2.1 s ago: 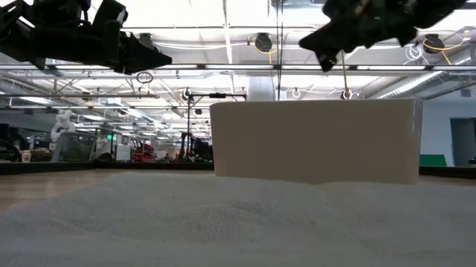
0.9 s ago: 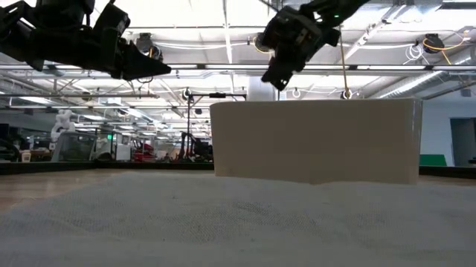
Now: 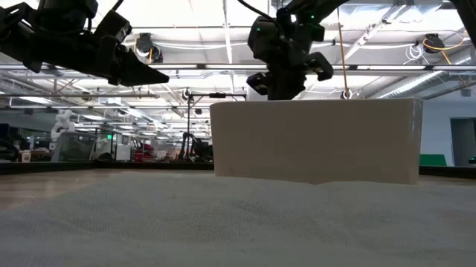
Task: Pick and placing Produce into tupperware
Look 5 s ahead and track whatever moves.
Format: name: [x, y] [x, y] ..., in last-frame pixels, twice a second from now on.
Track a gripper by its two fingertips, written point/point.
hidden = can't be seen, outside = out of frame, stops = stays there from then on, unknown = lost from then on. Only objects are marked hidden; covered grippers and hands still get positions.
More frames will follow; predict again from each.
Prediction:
yellow lemon: hidden hidden hidden hidden hidden hidden hidden hidden [279, 98] [287, 88] [303, 92]
robot's right gripper: [279, 108]/[278, 109] [299, 127]/[284, 127] [299, 130]/[271, 128] [307, 146]/[277, 144] [305, 158]/[276, 153] [306, 167]/[277, 161] [302, 168]/[282, 163] [296, 146]/[278, 142] [289, 99]/[273, 95] [295, 92]/[279, 90] [318, 89]/[297, 93]

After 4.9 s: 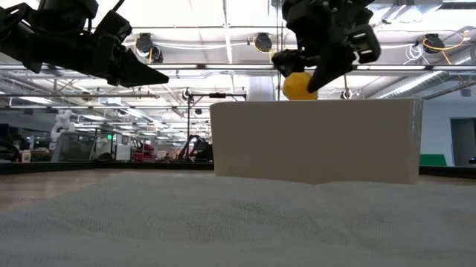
white rectangular container: [315, 141] [315, 141] [318, 141] [321, 142] [324, 141] [326, 135] [325, 134] [326, 142] stops
yellow lemon: [300, 88] [315, 106] hidden hidden hidden hidden hidden hidden hidden hidden hidden
robot's right gripper: [311, 89]/[292, 91] [329, 97]/[304, 103] [343, 128]/[314, 132] [340, 134]/[310, 134] [350, 132]/[316, 131] [356, 159]/[321, 160] [351, 152]/[318, 154] [354, 146]/[313, 151] [355, 144]/[316, 147] [333, 129]/[305, 131] [316, 131]/[315, 131]

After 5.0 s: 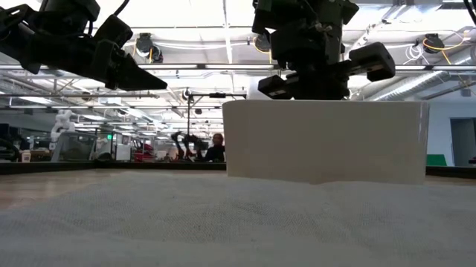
robot's left gripper: [168, 86]/[168, 86] [168, 86]/[168, 86] [168, 86]/[168, 86] [168, 86]/[168, 85] [168, 85]/[168, 85] [168, 86]/[168, 85] [168, 86]/[168, 85] [168, 83]/[168, 83] [177, 72]/[178, 71] [194, 88]/[195, 87] [230, 65]/[230, 63]
robot's right gripper: [316, 131]/[315, 131] [304, 121]/[304, 121] [270, 41]/[270, 41] [290, 19]/[290, 19] [319, 31]/[319, 31] [340, 36]/[340, 36] [351, 30]/[351, 30] [355, 25]/[355, 25] [355, 26]/[355, 26] [354, 28]/[354, 28] [354, 30]/[354, 30]

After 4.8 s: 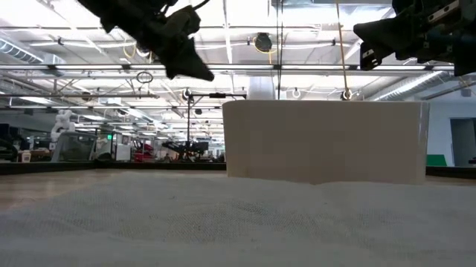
robot's left gripper: [215, 80]/[215, 79] [247, 56]/[247, 55] [251, 75]/[252, 74] [248, 79]/[248, 78] [253, 82]/[252, 81] [263, 110]/[264, 109] [260, 112]/[261, 111] [251, 119]/[259, 108] [249, 127]/[252, 119] [248, 140]/[259, 133] [240, 148]/[259, 144]
robot's right gripper: [354, 29]/[354, 29] [354, 31]/[354, 31] [354, 35]/[354, 35] [354, 35]/[354, 35] [354, 36]/[354, 36] [353, 40]/[353, 40] [353, 40]/[353, 40] [353, 40]/[353, 40] [353, 43]/[353, 43] stops

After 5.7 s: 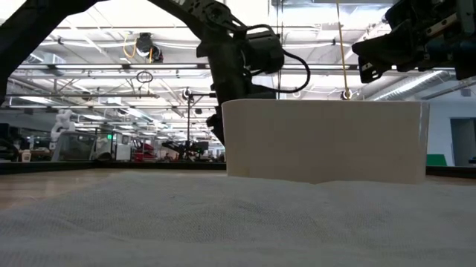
green pear: hidden hidden hidden hidden hidden hidden [257, 90] [258, 89] [274, 72] [286, 57] [292, 67]
robot's left gripper: [239, 161]/[259, 159] [243, 172]/[263, 172] [246, 172]/[260, 171] [249, 171]/[259, 171] [248, 171]/[258, 171] [247, 147]/[256, 145] [256, 104]/[265, 96] [257, 100]/[266, 91] [275, 85]/[281, 71] [289, 64]/[290, 47] [295, 86]/[286, 78]

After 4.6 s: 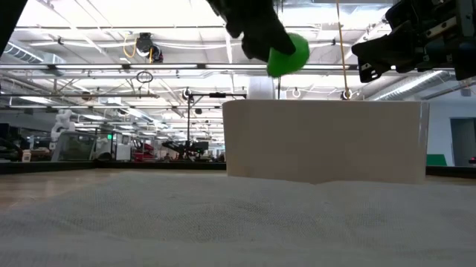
white rectangular container: [326, 142] [326, 142] [326, 142] [326, 142] [325, 142] [319, 141] [314, 140] [310, 140] stops
green pear: [289, 54] [294, 72] [311, 89] [303, 108] hidden hidden hidden hidden hidden hidden hidden
robot's left gripper: [294, 67]/[292, 52] [304, 79]/[293, 69] [326, 99]/[316, 92] [309, 124]/[293, 122] [305, 146]/[283, 147] [294, 152]/[268, 151] [300, 149]/[276, 149] [293, 154]/[267, 153] [307, 112]/[292, 110] [298, 106]/[297, 106] [288, 9]/[288, 9]
robot's right gripper: [353, 49]/[353, 49] [353, 49]/[353, 49] [353, 49]/[353, 49] [352, 51]/[352, 51] [352, 52]/[352, 52] [352, 52]/[352, 52] [352, 52]/[352, 52] [352, 52]/[352, 52] [352, 53]/[352, 53] [352, 52]/[352, 52] [359, 35]/[359, 35]

